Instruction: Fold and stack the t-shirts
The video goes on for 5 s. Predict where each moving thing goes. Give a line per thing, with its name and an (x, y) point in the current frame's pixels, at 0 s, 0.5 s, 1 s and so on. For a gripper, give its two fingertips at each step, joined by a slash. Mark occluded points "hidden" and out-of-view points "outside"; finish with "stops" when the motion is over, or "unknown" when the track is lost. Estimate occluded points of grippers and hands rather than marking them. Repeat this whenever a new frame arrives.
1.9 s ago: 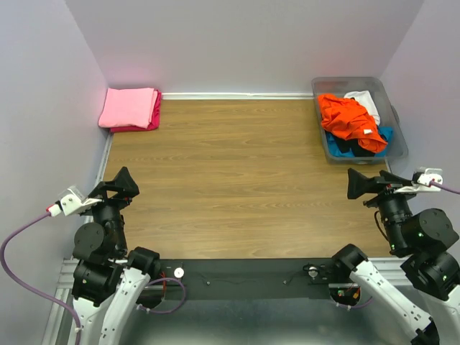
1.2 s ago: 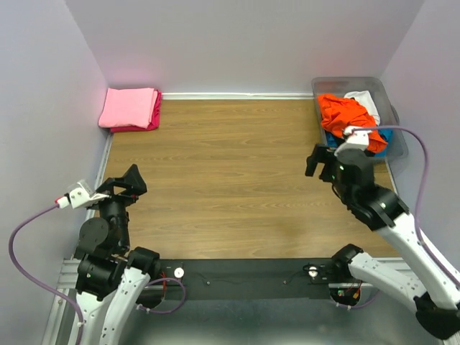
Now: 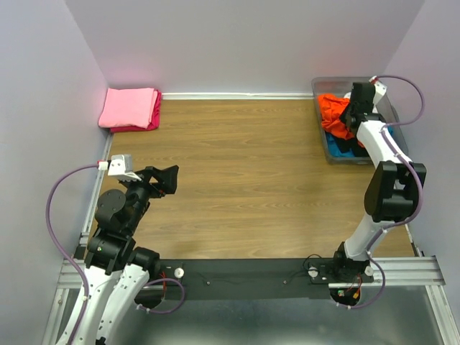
orange t-shirt: (348, 121) (333, 101) (264, 143) (239, 159) (241, 159) (241, 159) (237, 162) (231, 166) (227, 167) stops
robot's left gripper: (156, 167)/(177, 165) (159, 163)/(180, 161) (155, 163)/(177, 161) (175, 176)/(194, 173) (186, 177)/(203, 172) (189, 170)/(201, 165) (189, 146)/(199, 143) (170, 131)/(188, 125) (177, 178)/(197, 175) (190, 196)/(210, 194) (205, 195)/(214, 194)
robot's right gripper: (348, 119)/(348, 119) (326, 82)/(326, 82) (192, 152)/(205, 149) (249, 149)/(264, 148) (280, 169)/(292, 170) (280, 175)/(283, 175) (214, 210)/(214, 210) (203, 201)/(211, 197) (272, 166)/(281, 167) (281, 170)/(290, 171) (286, 169)/(295, 170)

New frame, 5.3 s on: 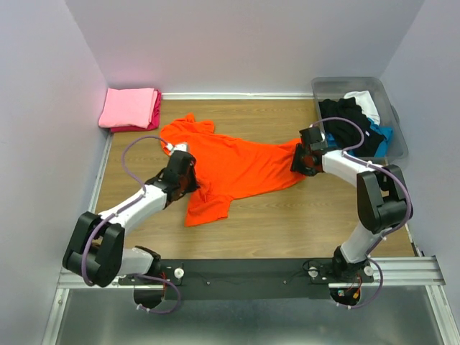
orange t-shirt: (226, 167) (223, 159) (221, 161) (220, 160) (219, 158) (220, 159) stops
robot's left gripper: (196, 183)/(196, 183) (159, 172)/(159, 172) (147, 168)/(162, 160) (152, 178)/(166, 172) (166, 179)/(180, 175) (170, 179)/(183, 176) (169, 180)/(183, 176) (169, 179)/(183, 175) (169, 178)/(183, 175) (170, 178)/(183, 175) (170, 189)/(179, 185)
robot's right gripper: (293, 170)/(301, 172) (308, 188)/(317, 192) (306, 188)/(314, 193) (306, 180)/(306, 180) (309, 159)/(315, 163) (305, 175)/(314, 181) (305, 170)/(315, 180) (303, 169)/(311, 180) (302, 166)/(308, 176) (307, 182)/(307, 184) (309, 185)/(309, 185)

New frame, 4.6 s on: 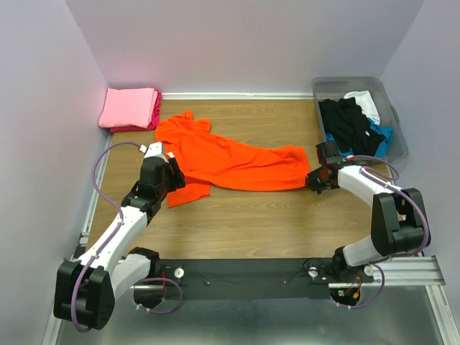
orange t-shirt: (221, 161) (221, 161) (221, 161) (222, 161) (224, 157) (228, 134) (209, 147) (220, 173) (239, 189) (243, 190) (244, 185)
robot's left gripper: (170, 178)/(183, 175) (169, 193)/(178, 189) (163, 199)/(175, 192) (165, 202)/(176, 197) (174, 197)/(174, 197) (140, 128)/(140, 128) (37, 119)/(37, 119) (44, 87)/(44, 87) (163, 128)/(163, 128) (174, 118)/(174, 118) (172, 114)/(172, 114)
robot's right gripper: (308, 185)/(308, 185) (310, 183)/(310, 183) (311, 179)/(311, 179) (311, 180)/(311, 180) (310, 179)/(310, 179) (318, 136)/(318, 136) (365, 89)/(365, 89) (374, 87)/(374, 87) (318, 145)/(318, 145) (316, 130)/(316, 130) (316, 122)/(316, 122)

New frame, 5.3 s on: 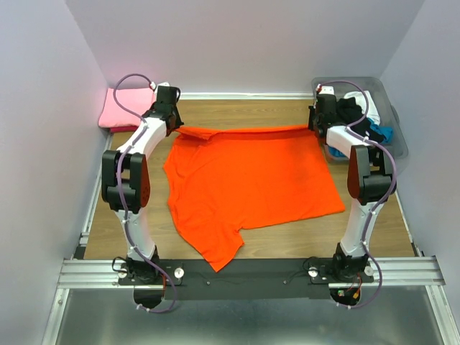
orange t-shirt: (244, 184) (245, 187) (247, 192) (248, 192) (247, 193) (244, 192) (230, 190) stops
robot's left gripper: (173, 124)/(173, 124) (174, 136)/(174, 136) (176, 156)/(176, 156) (182, 178)/(182, 178) (177, 179)/(187, 168) (181, 182)/(183, 180) (160, 175)/(168, 167) (160, 169)/(169, 164) (168, 179)/(175, 175) (172, 177)/(172, 177) (171, 176)/(171, 176)
robot's right gripper: (315, 122)/(315, 122) (316, 123)/(316, 123) (319, 126)/(319, 126) (319, 129)/(319, 129) (318, 129)/(318, 129) (314, 137)/(314, 137) (307, 140)/(307, 140) (303, 141)/(303, 141) (303, 145)/(303, 145) stops

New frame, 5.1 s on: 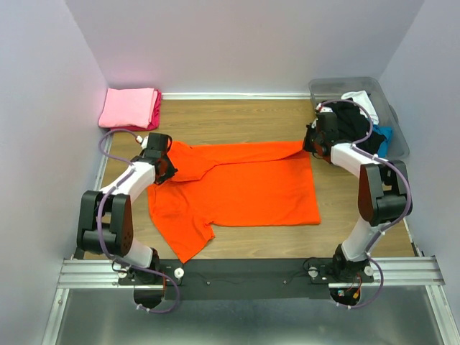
robot's left gripper: (170, 175)/(170, 175) (167, 172)/(167, 172) (168, 173)/(168, 173) (169, 178)/(169, 178) (168, 182)/(168, 182) (163, 201)/(174, 188) (151, 163)/(165, 150) (157, 154)/(169, 145) (160, 154)/(169, 149) (161, 149)/(161, 149) (153, 149)/(158, 146)
robot's right gripper: (304, 145)/(304, 145) (305, 153)/(305, 153) (305, 156)/(305, 156) (305, 155)/(305, 155) (305, 154)/(305, 154) (304, 155)/(305, 156) (299, 152)/(312, 157) (299, 142)/(307, 145) (296, 148)/(303, 150) stops

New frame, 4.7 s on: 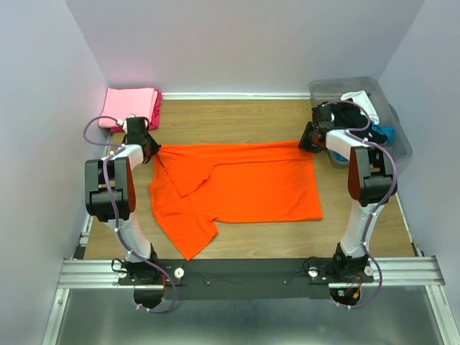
robot's left gripper: (155, 149)/(155, 149) (149, 150)/(162, 141) (164, 171)/(174, 165) (171, 184)/(178, 181) (177, 178)/(179, 177) (178, 179)/(181, 178) (178, 178)/(181, 177) (179, 177)/(181, 176) (178, 177)/(183, 176) (174, 175)/(182, 173) (176, 184)/(181, 183)
robot's right gripper: (301, 147)/(306, 150) (297, 147)/(305, 150) (277, 151)/(284, 153) (228, 176)/(233, 175) (209, 180)/(214, 179) (203, 178)/(210, 177) (209, 167)/(213, 166) (213, 167)/(213, 167) (218, 168)/(218, 168) (212, 168)/(215, 166) (208, 176)/(210, 175)

